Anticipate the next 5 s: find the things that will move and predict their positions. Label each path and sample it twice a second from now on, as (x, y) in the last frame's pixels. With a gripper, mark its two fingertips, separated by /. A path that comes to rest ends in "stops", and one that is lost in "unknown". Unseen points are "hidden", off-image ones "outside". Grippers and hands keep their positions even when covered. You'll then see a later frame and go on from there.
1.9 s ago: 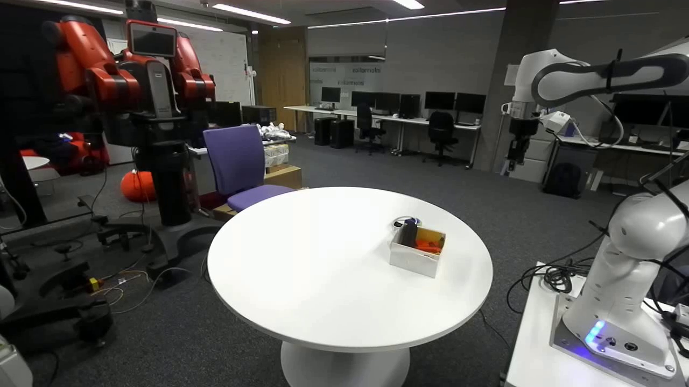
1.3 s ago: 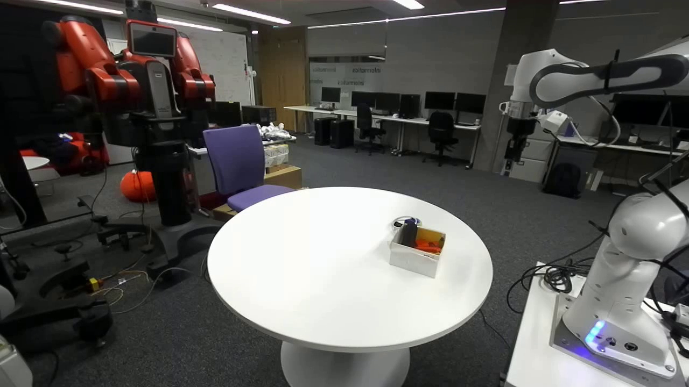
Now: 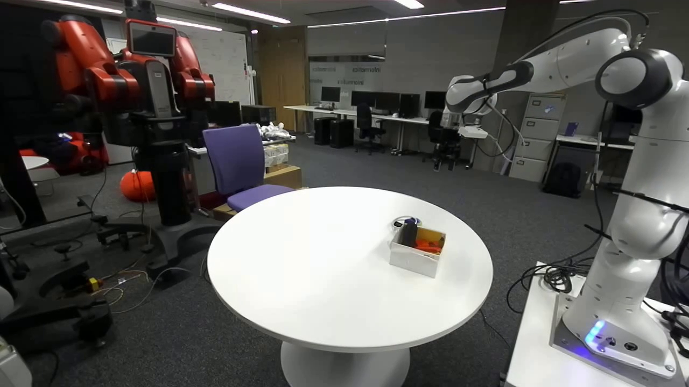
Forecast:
gripper: (450, 170)/(438, 172) (448, 171)/(435, 172) (442, 178)/(427, 179) (436, 191)/(418, 193) (431, 198)/(413, 199) (430, 201)/(412, 202) (430, 205)/(411, 206) (430, 214)/(412, 215) (427, 217)/(409, 217) (427, 222)/(408, 223) (424, 225)/(409, 225)

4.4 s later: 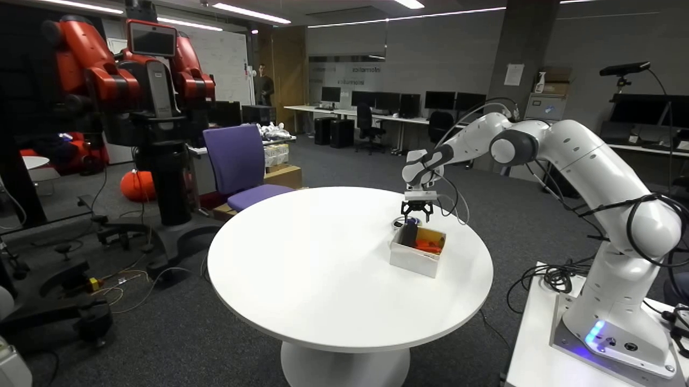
coiled white cable: (406, 223) (406, 223) (406, 223) (406, 222) (406, 219) (406, 212) (410, 204) (419, 199) (425, 206) (431, 219) (434, 228)
gripper: (427, 221)/(408, 222) (425, 224)/(408, 224) (420, 226)/(413, 226) (418, 224)/(416, 224) (417, 219)/(416, 220) (418, 213)/(416, 213) (423, 202)/(421, 202) (433, 197)/(431, 197) (438, 202)/(436, 202) (443, 216)/(442, 216) (447, 224)/(446, 224)

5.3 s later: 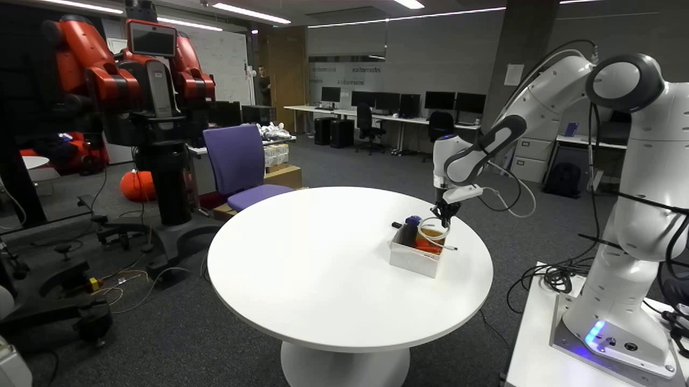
gripper: (447, 226)/(445, 226) (443, 227)/(439, 228) (450, 219)/(435, 223) (463, 200)/(444, 203) (464, 202)/(447, 204) (464, 203)/(446, 205) (464, 207)/(447, 209) (455, 208)/(437, 210) (440, 208)/(421, 206) (435, 210)/(417, 205) (430, 215)/(413, 209)

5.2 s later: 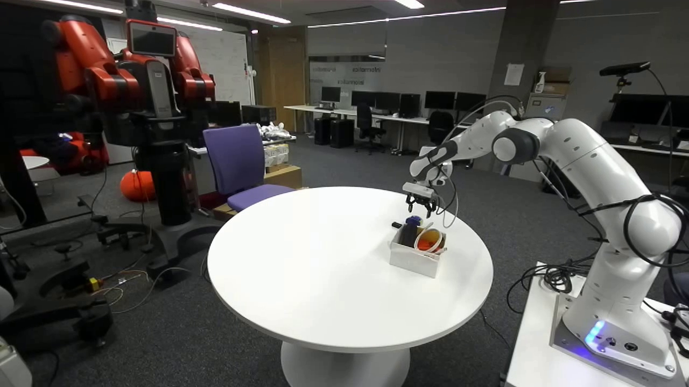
purple plush toy: (413, 223) (413, 222) (414, 215) (415, 207) (419, 205) (422, 219) (421, 233) (422, 244) stops
gripper: (428, 217)/(412, 212) (425, 222)/(409, 217) (422, 223)/(409, 219) (423, 208)/(409, 204) (426, 206)/(410, 204) (430, 219)/(414, 220) (429, 230)/(411, 232) (436, 222)/(415, 224) (448, 206)/(428, 207) (438, 214)/(419, 214) (427, 223)/(408, 223)

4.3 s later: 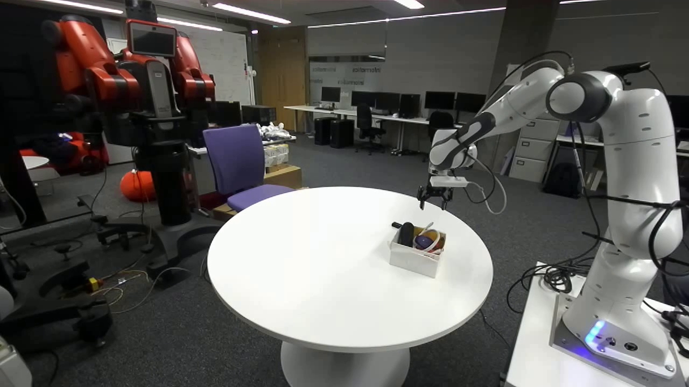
rounded black object: (412, 231) (412, 231) (412, 231) (412, 231) (412, 231) (412, 231) (412, 228) (419, 214) (422, 216) (421, 227) (419, 239)
gripper: (442, 209)/(423, 209) (431, 222)/(412, 221) (422, 226)/(403, 224) (423, 230)/(405, 227) (423, 231)/(405, 227) (422, 236)/(405, 233) (420, 231)/(405, 227) (426, 215)/(410, 211) (432, 216)/(415, 213) (427, 229)/(409, 226) (429, 235)/(407, 233)

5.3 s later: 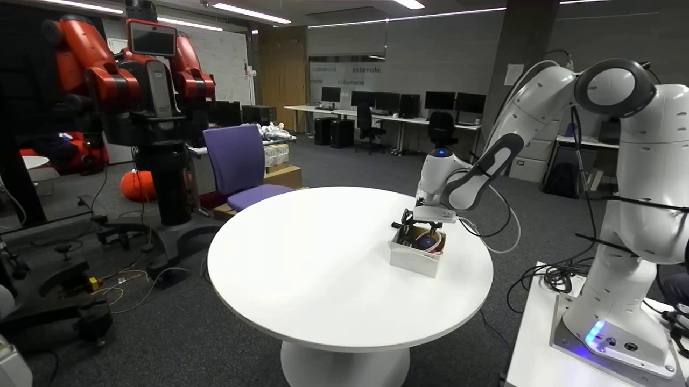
slim black-tipped tool: (404, 228) (404, 228) (404, 228) (404, 228) (404, 228) (403, 228) (413, 226) (420, 222) (421, 221) (425, 224) (422, 227)
gripper: (429, 234)/(407, 232) (440, 220)/(419, 218) (453, 207)/(433, 206) (439, 223)/(421, 223) (433, 234)/(415, 234) (434, 236)/(417, 235) (428, 236)/(422, 236) (426, 235)/(423, 235) (428, 223)/(425, 223) (432, 206)/(430, 206) (437, 193)/(435, 193)

